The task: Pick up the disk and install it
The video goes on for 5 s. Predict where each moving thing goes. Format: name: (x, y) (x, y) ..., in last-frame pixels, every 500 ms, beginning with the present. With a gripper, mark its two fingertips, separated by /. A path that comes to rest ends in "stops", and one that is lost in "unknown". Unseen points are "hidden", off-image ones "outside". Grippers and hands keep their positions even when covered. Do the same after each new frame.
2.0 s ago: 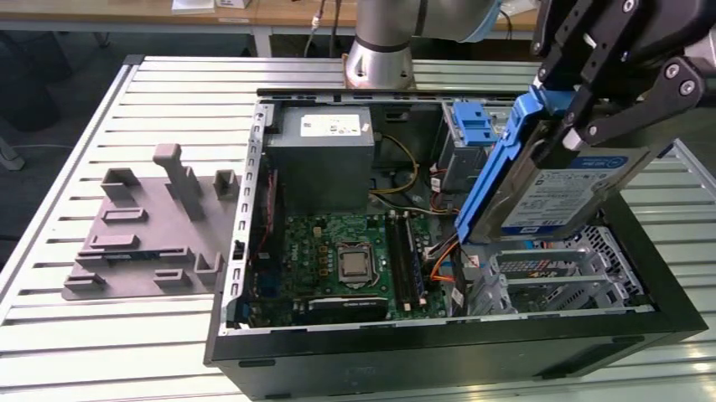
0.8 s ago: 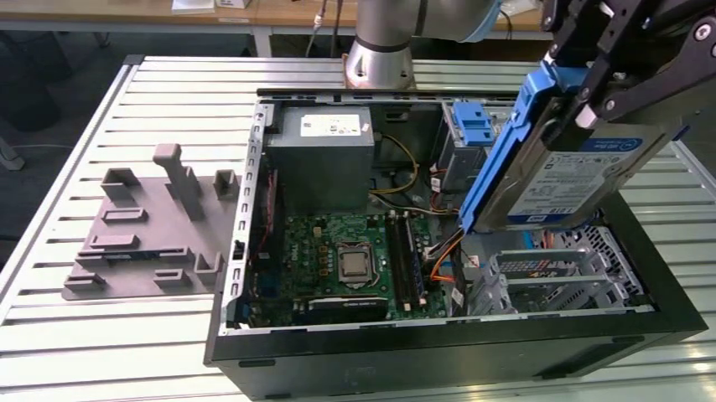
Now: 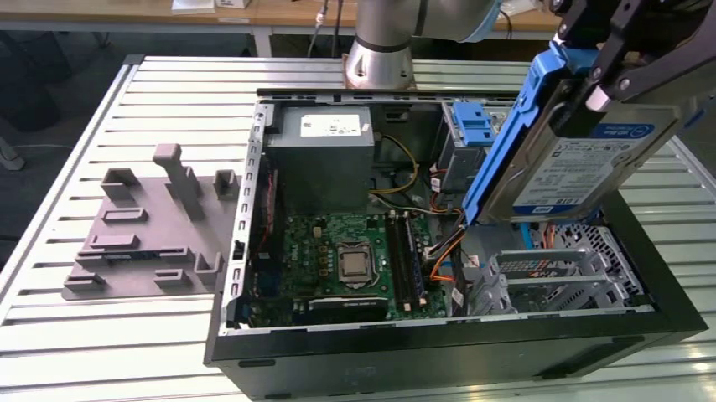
hard disk in blue caddy: (586, 141) (585, 142) (584, 143) (583, 145) (582, 147) (580, 149) (581, 150) (583, 151) (585, 154) (586, 156) (587, 159)
gripper: (546, 101)/(563, 130) (546, 101)/(563, 130) (545, 104)/(561, 133) (544, 106)/(560, 135) (542, 108)/(559, 137) (541, 110)/(557, 140) (543, 111)/(559, 140) (544, 111)/(561, 141) (545, 115)/(561, 144) stops

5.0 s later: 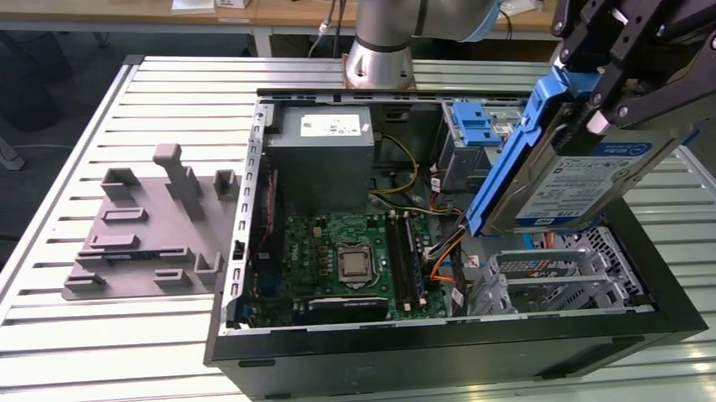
hard disk in blue caddy: (587, 159) (588, 161) (590, 164) (593, 166) (597, 168) (601, 169) (604, 171) (604, 175) (604, 180) (598, 197) (600, 195)
gripper: (548, 119)/(564, 149) (551, 121)/(568, 151) (551, 126)/(567, 155) (551, 130)/(567, 159) (552, 130)/(568, 160) (564, 131)/(581, 160) (567, 133)/(584, 162) (568, 138)/(585, 167) (568, 148)/(584, 177) (562, 162)/(578, 191) (563, 160)/(579, 189)

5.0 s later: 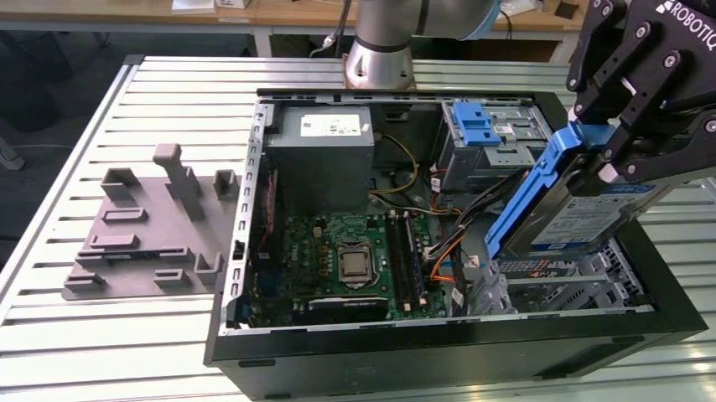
hard disk in blue caddy: (600, 195) (600, 195) (600, 195) (601, 196) (606, 197) (608, 200) (610, 205) (611, 209) stops
gripper: (563, 160)/(579, 189) (564, 160)/(579, 189) (564, 160)/(579, 189) (567, 160)/(583, 189) (573, 162)/(588, 191) (573, 166)/(589, 195) (574, 171)/(590, 200) (576, 174)/(592, 203) (577, 177)/(593, 205) stops

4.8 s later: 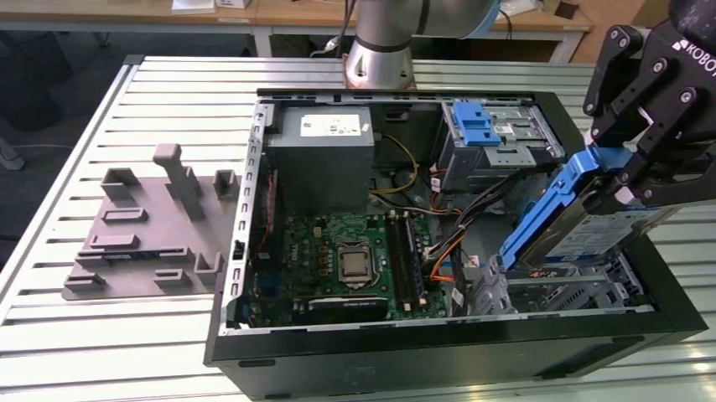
hard disk in blue caddy: (613, 212) (612, 214) (611, 216) (610, 218) (608, 221) (603, 226) (595, 234) (573, 252) (551, 270) (534, 285) (534, 285)
gripper: (580, 179)/(595, 207) (580, 180)/(595, 209) (579, 182)/(594, 211) (577, 185)/(593, 213) (577, 187)/(592, 215) (576, 189)/(591, 217) (568, 199)/(582, 226) (568, 200)/(581, 227) (566, 196)/(583, 231) (565, 192)/(586, 235) (566, 198)/(582, 231)

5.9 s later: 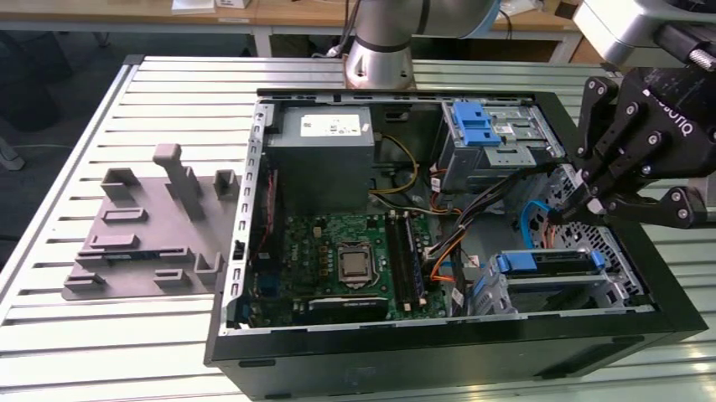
gripper: (572, 215)/(573, 215) (572, 215)/(572, 216) (572, 215)/(572, 216) (575, 215)/(575, 215) (581, 214)/(581, 215) (586, 213)/(586, 213) stops

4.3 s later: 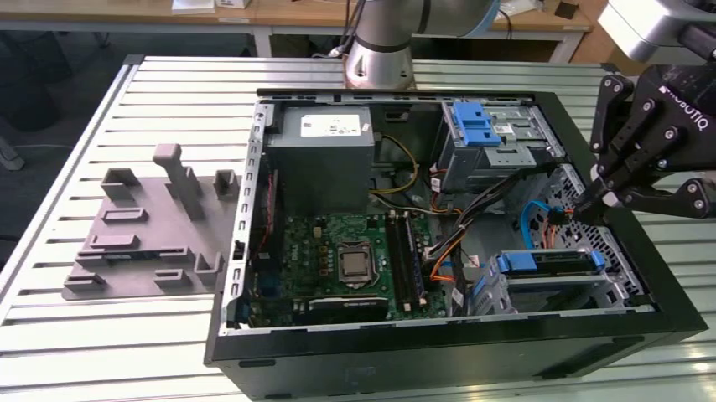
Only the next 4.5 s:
gripper: (587, 208)/(587, 209) (587, 208)/(587, 209) (586, 209)/(587, 209) (588, 209)/(588, 210) (593, 209)/(593, 210) (599, 209)/(599, 210) stops

